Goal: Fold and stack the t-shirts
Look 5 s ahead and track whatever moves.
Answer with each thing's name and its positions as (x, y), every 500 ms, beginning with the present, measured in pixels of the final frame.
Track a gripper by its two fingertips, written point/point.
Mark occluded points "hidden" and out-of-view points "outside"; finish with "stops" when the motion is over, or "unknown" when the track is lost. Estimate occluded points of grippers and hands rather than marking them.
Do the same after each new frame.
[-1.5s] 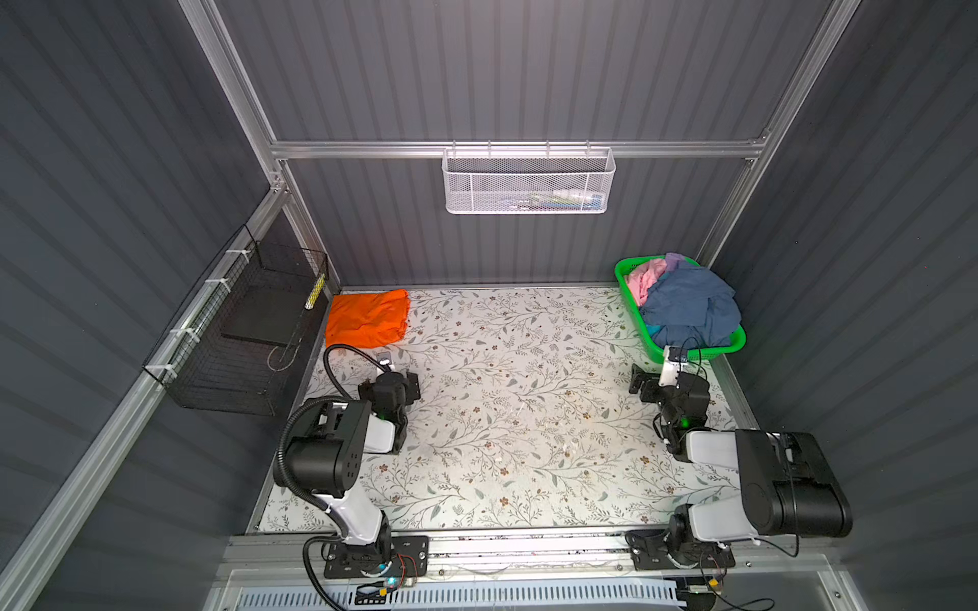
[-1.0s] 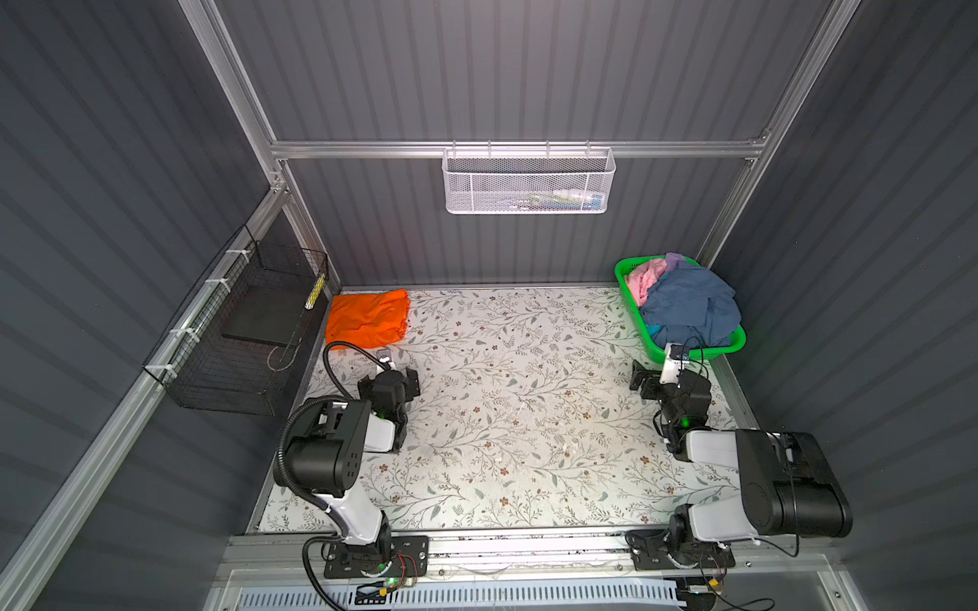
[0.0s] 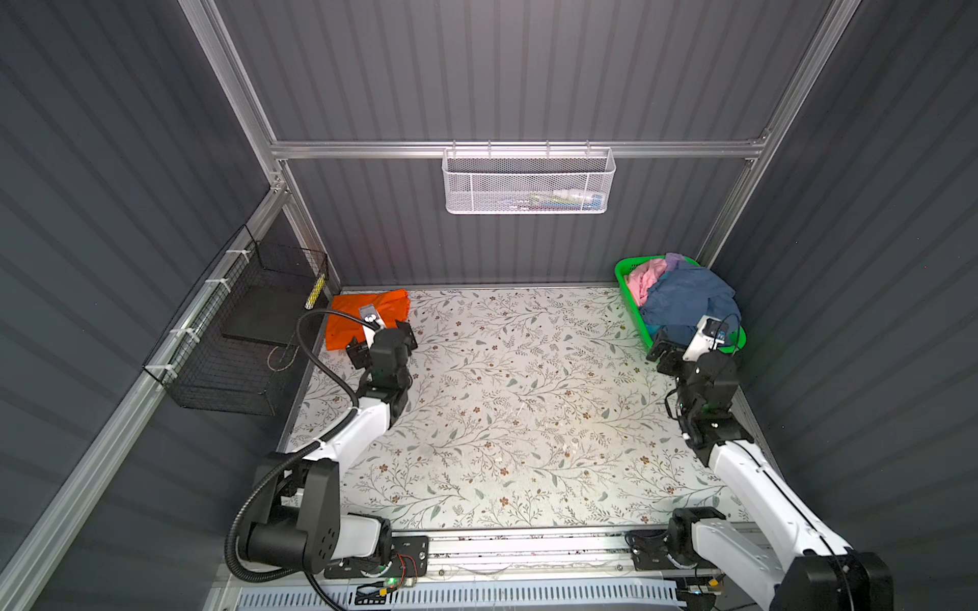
blue t-shirt: (689, 305) (689, 305) (689, 305) (683, 307) (654, 310) (575, 318) (538, 368) (538, 368) (538, 368) (529, 358) (523, 342)
robot's left gripper: (357, 338)/(395, 324) (364, 333)/(400, 315) (378, 327)/(411, 311) (392, 327)/(423, 314) (394, 318)/(425, 305) (387, 321)/(420, 307) (393, 327)/(427, 315) (464, 358)/(494, 352) (496, 334)/(517, 328) (509, 290)/(510, 290) (488, 243)/(489, 243)
robot's right gripper: (660, 330)/(701, 342) (672, 306)/(710, 320) (673, 309)/(693, 320) (680, 294)/(681, 294) (637, 268)/(638, 268) (546, 216)/(547, 216) (547, 291)/(576, 284) (537, 374)/(556, 371) (532, 361)/(535, 361) (568, 301)/(569, 301) (503, 358)/(533, 353)

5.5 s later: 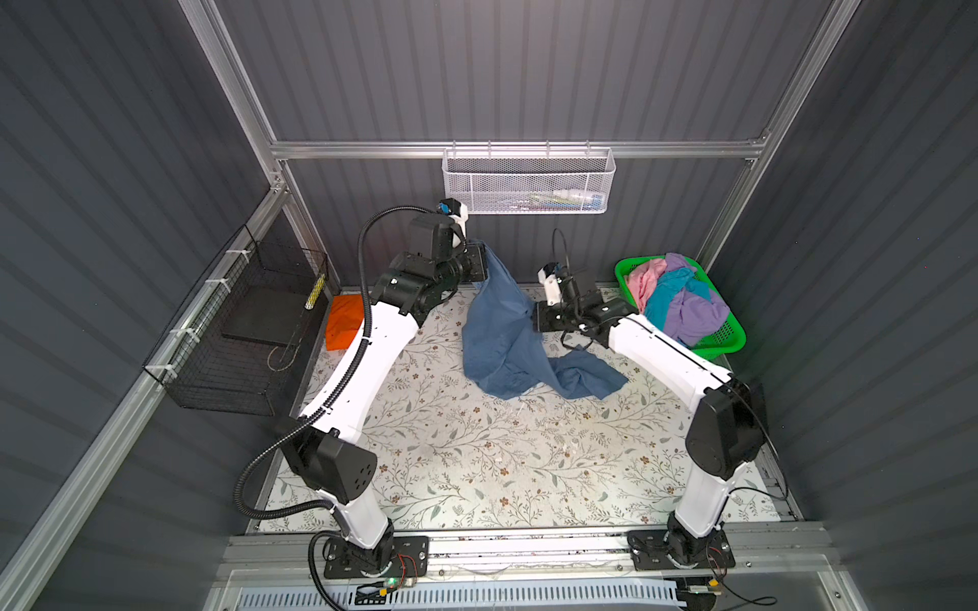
blue t-shirt: (523, 339) (569, 254) (528, 362) (512, 397) (512, 397) (512, 397) (512, 397) (505, 389) (482, 367) stops
robot's left gripper: (484, 254)/(484, 254) (471, 217)/(471, 217) (458, 316)/(458, 316) (390, 352)/(418, 348) (445, 332)/(483, 332) (498, 343)/(532, 347) (511, 352)/(533, 353) (513, 346)/(514, 346) (458, 317)/(459, 317) (455, 332)/(456, 332) (455, 319)/(456, 319)
robot's right gripper: (530, 316)/(531, 316) (605, 224)/(605, 224) (513, 378)/(530, 370) (574, 374)/(596, 378) (570, 406)/(598, 412) (579, 422)/(594, 427) (595, 428)/(595, 428) (621, 427)/(622, 427) (620, 433)/(627, 435) (519, 359)/(537, 362) (494, 350)/(494, 350)

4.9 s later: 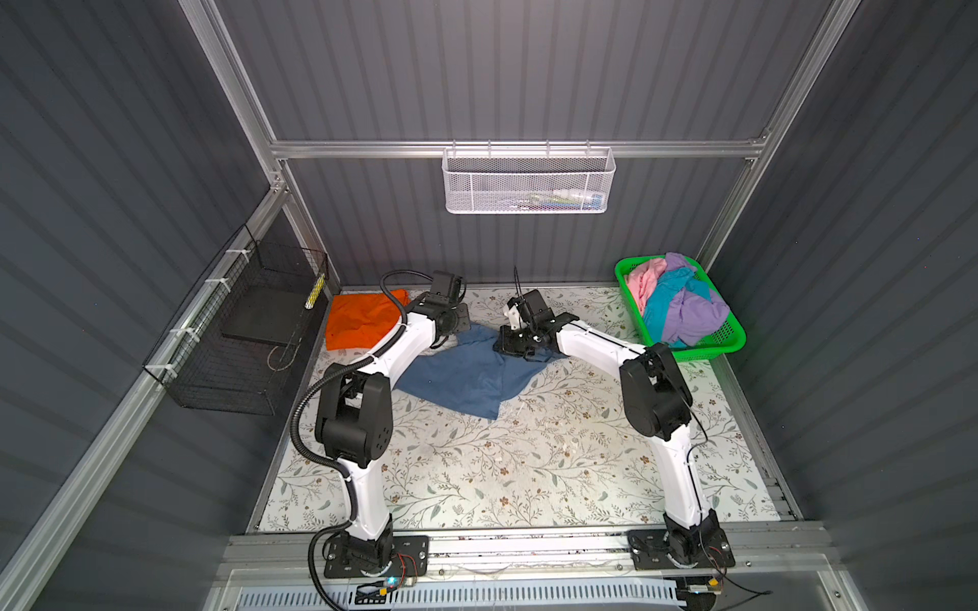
blue t-shirt: (477, 368) (505, 366) (529, 365) (530, 379) (516, 383) (516, 383) (515, 383) (505, 373) (481, 331) (463, 379) (453, 399)
robot's left gripper: (456, 321)/(456, 321) (418, 305)/(418, 305) (406, 387)/(407, 387) (425, 433)/(451, 430) (483, 332)/(511, 331) (509, 329)/(539, 334) (531, 332)/(534, 332) (502, 288)/(503, 288) (482, 251)/(483, 250) (409, 346)/(409, 346) (384, 389)/(385, 389)
robot's right gripper: (492, 349)/(495, 349) (590, 319)/(591, 319) (635, 379)/(635, 379) (647, 381)/(650, 382) (649, 385)/(668, 392) (630, 398)/(653, 408) (622, 400)/(645, 412) (624, 386)/(629, 389) (599, 346)/(603, 347) (532, 329)/(555, 331) (483, 373)/(506, 372)

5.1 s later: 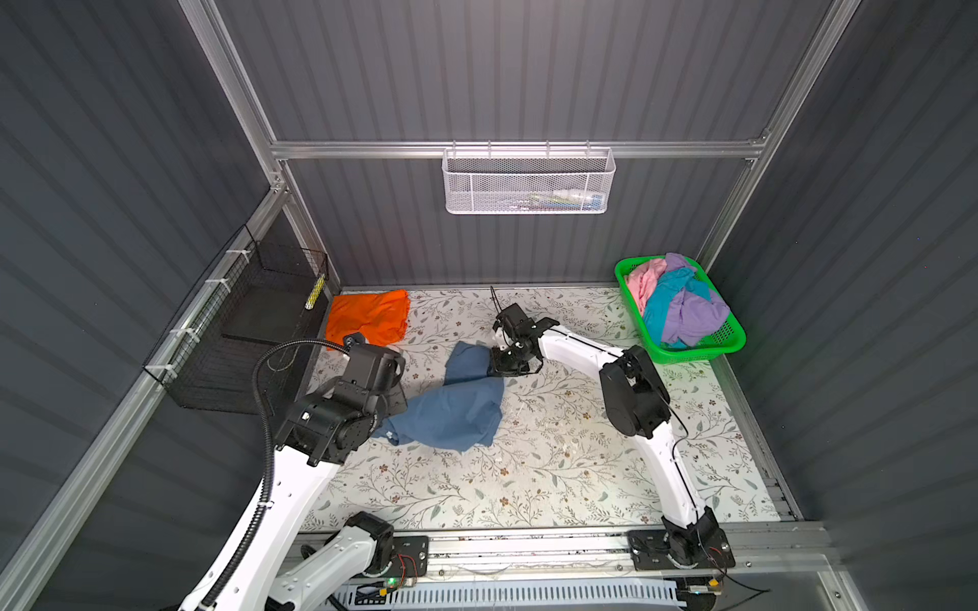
blue t-shirt: (451, 405) (494, 313) (520, 390) (512, 393) (504, 397) (504, 397) (504, 371) (504, 393) stops
robot's left gripper: (383, 390)/(384, 390) (395, 316)/(396, 316) (424, 417)/(425, 417) (411, 397)/(435, 392) (424, 404)/(450, 401) (441, 410)/(442, 409) (430, 366)/(431, 366) (410, 433)/(438, 429) (417, 403)/(450, 399) (414, 408)/(439, 405) (425, 404)/(426, 404)
robot's right gripper: (487, 374)/(495, 374) (550, 268)/(553, 267) (589, 423)/(609, 426) (569, 357)/(577, 357) (529, 368)/(554, 364) (533, 363)/(534, 363) (561, 333)/(562, 333) (585, 415)/(586, 415) stops

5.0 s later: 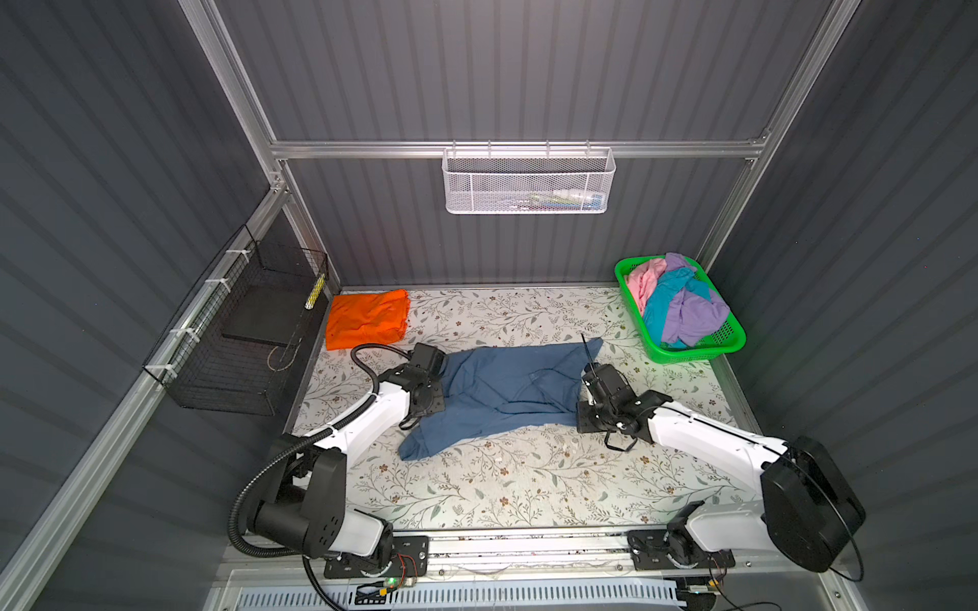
blue t-shirt: (504, 393) (501, 393) (500, 394) (497, 394) (490, 371) (508, 335) (520, 371) (510, 416) (520, 404) (526, 372) (535, 295)
robot's left gripper: (425, 404)/(426, 404) (421, 390)/(421, 390) (419, 394)/(419, 394) (419, 386)/(419, 386) (394, 304)/(394, 304) (314, 234)/(314, 234) (285, 186)/(286, 186) (446, 265)/(447, 265) (451, 275)/(451, 275) (426, 237)/(427, 237) (251, 173)/(252, 173)
robot's right gripper: (582, 417)/(582, 417) (557, 376)/(578, 374) (527, 389)/(549, 377) (542, 377)/(543, 377) (616, 300)/(617, 300) (730, 281)/(731, 281) (701, 287)/(701, 287) (622, 324)/(622, 324) (602, 314)/(603, 315) (648, 280)/(648, 281) (792, 288)/(792, 288)

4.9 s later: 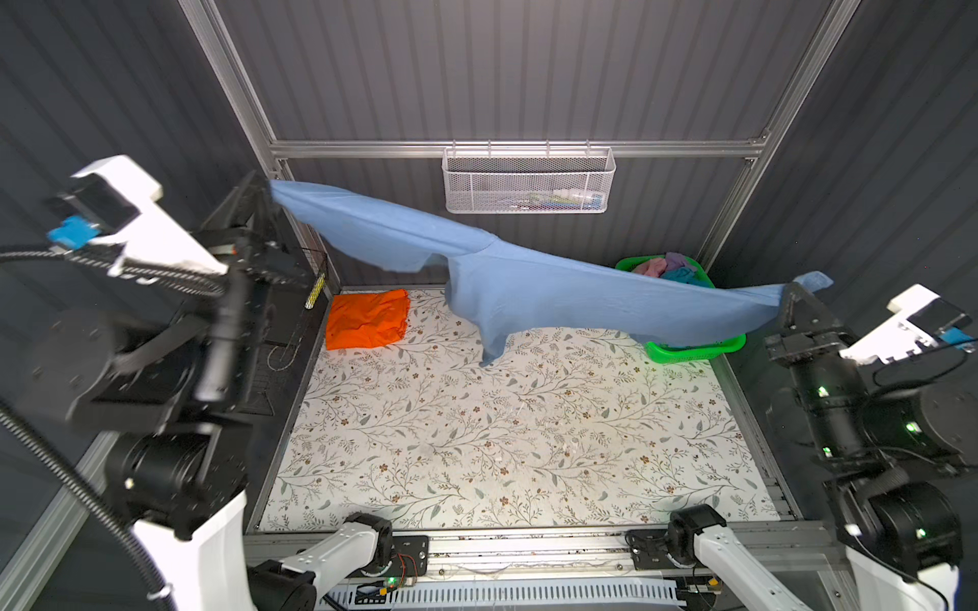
blue t-shirt: (538, 284) (516, 364) (520, 419) (526, 407) (527, 405) (527, 405) (527, 405) (521, 407) (507, 411) stops
robot's left gripper: (275, 174)/(275, 174) (279, 155)/(279, 155) (432, 242)/(433, 242) (437, 268)/(460, 268) (403, 288)/(440, 285) (423, 358)/(441, 356) (427, 401)/(458, 397) (421, 416)/(422, 415) (385, 432)/(402, 423) (418, 315)/(441, 306) (432, 320)/(455, 316)
robot's right gripper: (785, 283)/(785, 283) (777, 276)/(778, 276) (650, 300)/(651, 300) (611, 314)/(630, 323) (591, 318)/(614, 321) (580, 400)/(596, 399) (573, 425)/(592, 424) (564, 430)/(584, 428) (562, 394)/(583, 394) (574, 315)/(589, 318) (591, 320)/(609, 322)

